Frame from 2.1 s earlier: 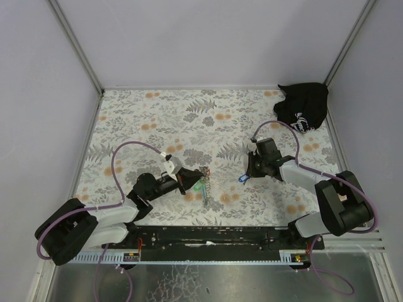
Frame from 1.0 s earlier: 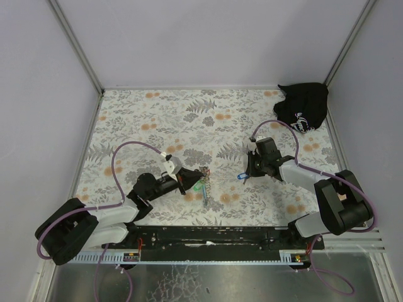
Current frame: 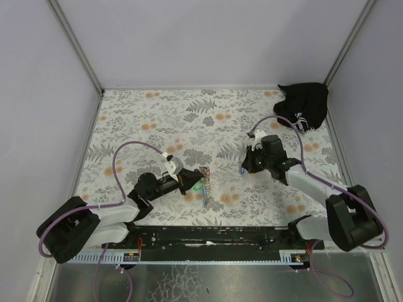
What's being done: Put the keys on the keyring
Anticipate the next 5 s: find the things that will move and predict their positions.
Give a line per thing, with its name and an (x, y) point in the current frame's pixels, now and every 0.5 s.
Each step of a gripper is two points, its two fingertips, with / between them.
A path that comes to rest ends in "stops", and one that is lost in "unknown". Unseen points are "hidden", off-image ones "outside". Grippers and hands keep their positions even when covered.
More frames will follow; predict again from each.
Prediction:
key with blue tag: (242, 169) (228, 159) (219, 168) (215, 174) (212, 179) stops
robot's right gripper: (243, 165)/(243, 165) (229, 156)/(229, 156) (219, 165)/(219, 165) (214, 175)/(214, 175) stops

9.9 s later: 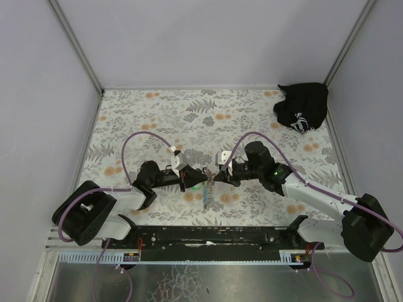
keyring with green and blue tags: (206, 186) (205, 185) (203, 184) (204, 184) (204, 184) (200, 183) (198, 183) (201, 186) (205, 187) (206, 187) (209, 189)
robot's left gripper: (208, 178)/(208, 178) (209, 176)/(209, 176) (209, 172)/(209, 172) (209, 172)/(209, 172) (209, 170)/(209, 170) (206, 167)/(206, 167) (202, 167)/(202, 167) (196, 163)/(198, 164) (196, 159)/(201, 163) (202, 163)/(207, 168) (204, 166)/(208, 173)
robot's right gripper: (213, 179)/(213, 179) (213, 179)/(213, 179) (213, 175)/(213, 175) (212, 172)/(212, 172) (212, 174)/(212, 174) (209, 172)/(209, 172) (207, 172)/(207, 172) (210, 173)/(210, 173) stops

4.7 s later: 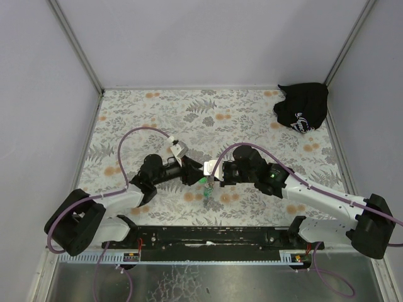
robot's left gripper: (204, 166)/(208, 172) (205, 167)/(209, 174) (209, 173)/(213, 182) (200, 165)/(204, 171) (203, 164)/(207, 169) (205, 167)/(208, 174) (207, 170)/(209, 175) (209, 171)/(210, 174) (211, 174)/(211, 174) (208, 169)/(208, 169) (204, 168)/(204, 168)

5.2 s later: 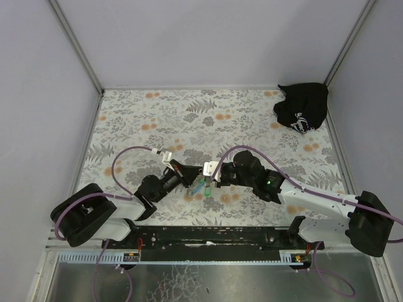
keyring with green and blue tags: (199, 186) (199, 186) (198, 183) (201, 184) (200, 185) (200, 185) (201, 186) (202, 187) (207, 188) (198, 186) (200, 187)
robot's left gripper: (204, 166)/(204, 166) (201, 166)/(201, 166) (193, 157)/(196, 159) (200, 159)/(204, 164) (201, 163)/(204, 169) (204, 166)/(206, 172) (207, 170)/(208, 172) (208, 172)/(208, 172) (207, 170)/(207, 170) (203, 167)/(203, 167) (203, 166)/(203, 166)

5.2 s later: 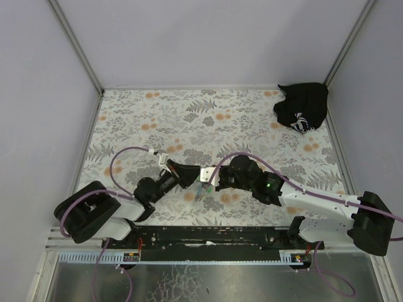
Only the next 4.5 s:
robot's left gripper: (201, 166)/(202, 167) (201, 157)/(205, 161) (202, 163)/(206, 168) (202, 164)/(205, 169) (201, 166)/(205, 171) (204, 170)/(206, 175) (207, 170)/(208, 173) (209, 175)/(209, 175) (205, 170)/(205, 170) (207, 165)/(207, 165)
robot's right gripper: (209, 172)/(209, 172) (210, 172)/(210, 172) (210, 172)/(210, 172) (210, 172)/(210, 172) (210, 172)/(210, 172) (209, 172)/(209, 172) (209, 173)/(209, 173) (208, 174)/(208, 174) (210, 175)/(210, 175) (210, 180)/(210, 180)

